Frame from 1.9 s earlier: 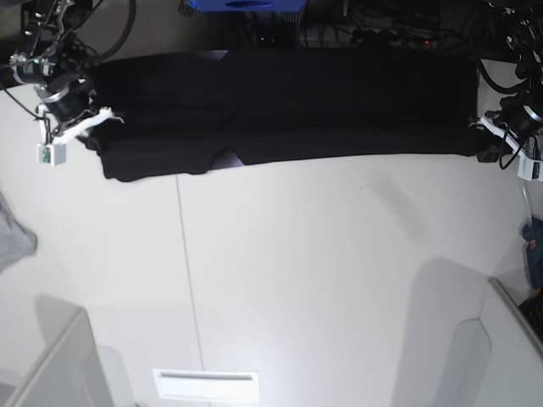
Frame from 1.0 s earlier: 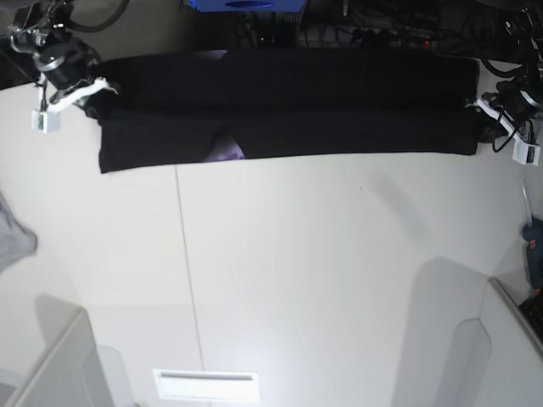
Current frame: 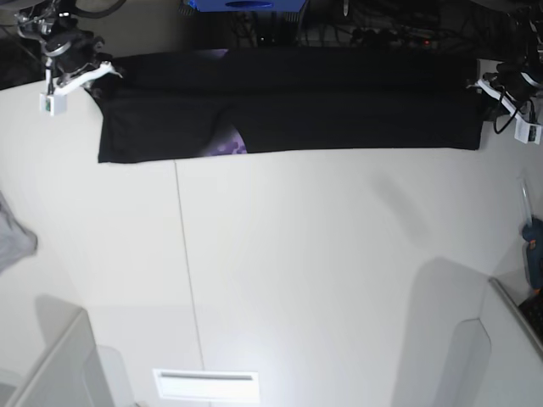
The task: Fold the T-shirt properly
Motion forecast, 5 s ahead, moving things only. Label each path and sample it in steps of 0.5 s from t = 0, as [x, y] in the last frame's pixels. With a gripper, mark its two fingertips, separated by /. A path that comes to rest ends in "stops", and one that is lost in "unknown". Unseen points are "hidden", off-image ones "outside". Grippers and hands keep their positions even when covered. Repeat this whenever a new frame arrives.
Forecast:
black printed T-shirt: [283, 100] [284, 100] [284, 101] [284, 104] [281, 118] [279, 132] [273, 147] [271, 150] [271, 150] [271, 150] [280, 149]
robot's left gripper: [481, 119]/[479, 119] [490, 111]/[476, 110] [501, 118]/[472, 116] [468, 116]/[468, 116] [448, 119]/[448, 119] [439, 141]/[438, 141] [426, 170]/[426, 170] [448, 188]/[448, 188] [489, 152]/[464, 155] [480, 132]/[446, 140] [451, 147]/[429, 150]
robot's right gripper: [104, 102]/[103, 101] [109, 104]/[97, 99] [97, 111]/[84, 106] [114, 125]/[114, 125] [110, 127]/[110, 127] [107, 157]/[107, 157] [98, 177]/[98, 177] [98, 184]/[98, 184] stops

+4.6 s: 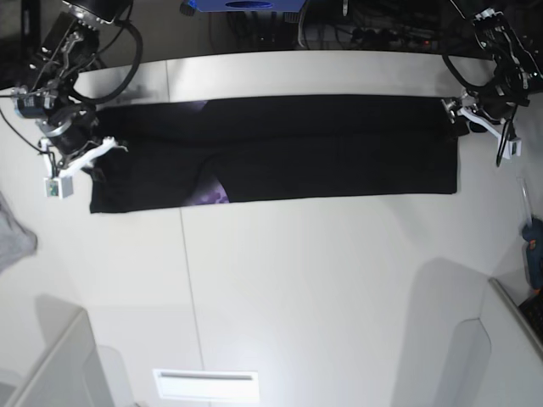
black printed T-shirt: [271, 150] [282, 149] [292, 147] [291, 147] [271, 148] [255, 148] [249, 148] [245, 148] stops
robot's left gripper: [470, 133]/[437, 139] [446, 145]/[433, 147] [444, 144]/[442, 145] [464, 150]/[462, 150] [390, 147]/[387, 147] [332, 160]/[330, 159] [300, 155]/[298, 154] [294, 163]/[292, 162] [280, 158]/[277, 157] stops

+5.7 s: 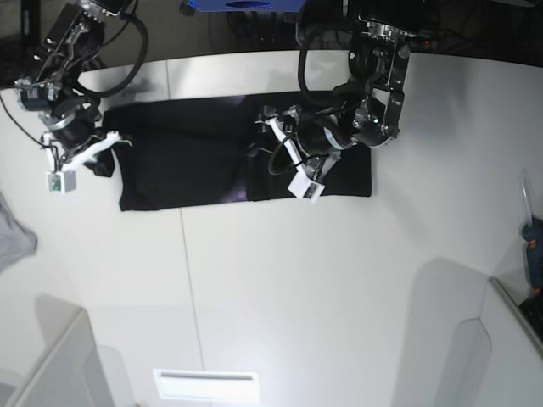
black printed T-shirt: [242, 148] [242, 148] [242, 148] [244, 150] [247, 151] [250, 151] [252, 151] [252, 150] [246, 149] [247, 149] [257, 151]
robot's left gripper: [270, 162]/[242, 150] [308, 165]/[307, 165] [345, 141]/[345, 141] [348, 147]/[348, 147] [356, 149]/[356, 149] [357, 151]/[357, 151] [359, 152]/[359, 152] [361, 154]/[361, 154] [405, 145]/[405, 145] [368, 153]/[367, 153] [345, 148]/[345, 148]
robot's right gripper: [105, 180]/[105, 180] [105, 179]/[104, 179] [129, 187]/[107, 183] [131, 186]/[112, 180] [141, 177]/[124, 170] [149, 167]/[132, 162] [155, 165]/[142, 162] [157, 164]/[155, 164] [139, 161]/[137, 161] [163, 181]/[160, 181] [203, 174]/[200, 174]

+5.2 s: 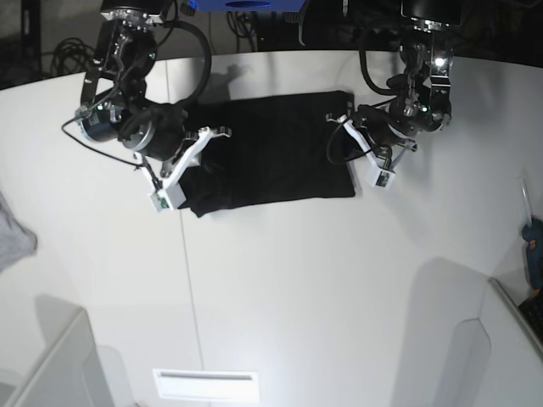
black printed T-shirt: [261, 152] [243, 161] [239, 164] [240, 165] [243, 165] [247, 165] [252, 165] stops
robot's left gripper: [342, 150]/[342, 150] [310, 160]/[310, 160] [303, 170]/[303, 170] [303, 171]/[303, 170] [304, 169]/[304, 169] [305, 169]/[305, 169] [306, 169]/[306, 169] [319, 160]/[319, 160] [398, 135]/[398, 135] [415, 131]/[415, 131] [414, 131]/[413, 131]
robot's right gripper: [218, 173]/[215, 174] [213, 181]/[210, 181] [211, 192]/[208, 192] [221, 192]/[218, 192] [247, 194]/[244, 194] [266, 188]/[264, 188] [271, 186]/[269, 186] [273, 185]/[270, 185] [292, 182]/[273, 182] [313, 190]/[295, 190] [359, 188]/[338, 193]

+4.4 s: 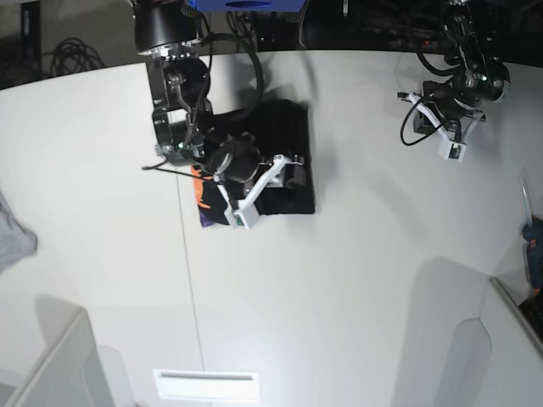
black printed T-shirt: [254, 164] [255, 163] [256, 162] [256, 162] [255, 163] [253, 162] [253, 158] [249, 149] [244, 145] [238, 142] [226, 140]
robot's left gripper: [416, 131]/[415, 131] [415, 131]/[415, 131] [383, 143]/[382, 143] [331, 156]/[297, 136] [305, 171]/[273, 158] [281, 167]/[273, 165] [283, 168]/[277, 165] [276, 173]/[272, 167] [266, 179]/[265, 172] [250, 171]/[252, 163] [232, 166]/[235, 159]
robot's right gripper: [298, 190]/[279, 189] [359, 184]/[338, 187] [226, 213]/[226, 213] [199, 198]/[199, 198] [189, 192]/[189, 192] [189, 190]/[188, 190] [144, 187]/[144, 186] [147, 166]/[146, 166] [137, 132]/[137, 132] [148, 120]/[148, 120] [150, 114]/[150, 114]

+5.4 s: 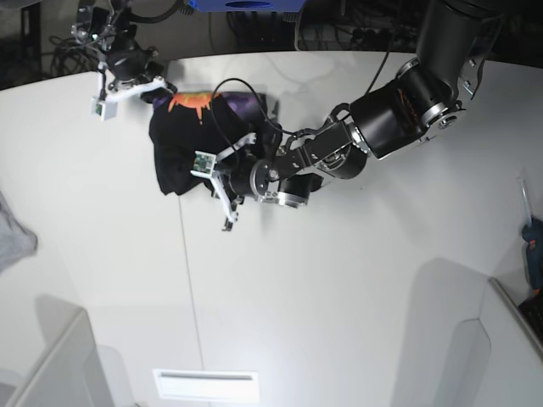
black printed T-shirt: [214, 142] [214, 143] [220, 161] [225, 174] [226, 173] [227, 172] [228, 171] [227, 169] [226, 167] stops
robot's left gripper: [212, 167]/[215, 160] [215, 173]/[217, 166] [221, 217]/[228, 189] [208, 273]/[209, 232] [246, 221]/[246, 221] [258, 133]/[258, 132] [268, 109]/[268, 109] [282, 126]/[282, 125] [285, 131]/[285, 131] [307, 147]/[307, 147] [306, 72]/[306, 72]
robot's right gripper: [150, 105]/[150, 105] [149, 107]/[148, 107] [150, 110]/[150, 109] [150, 109]/[150, 109] [137, 121]/[137, 121] [120, 157]/[120, 157] [146, 156]/[145, 156] [162, 132]/[162, 132] [163, 125]/[163, 125] [146, 130]/[146, 130] [124, 112]/[124, 112]

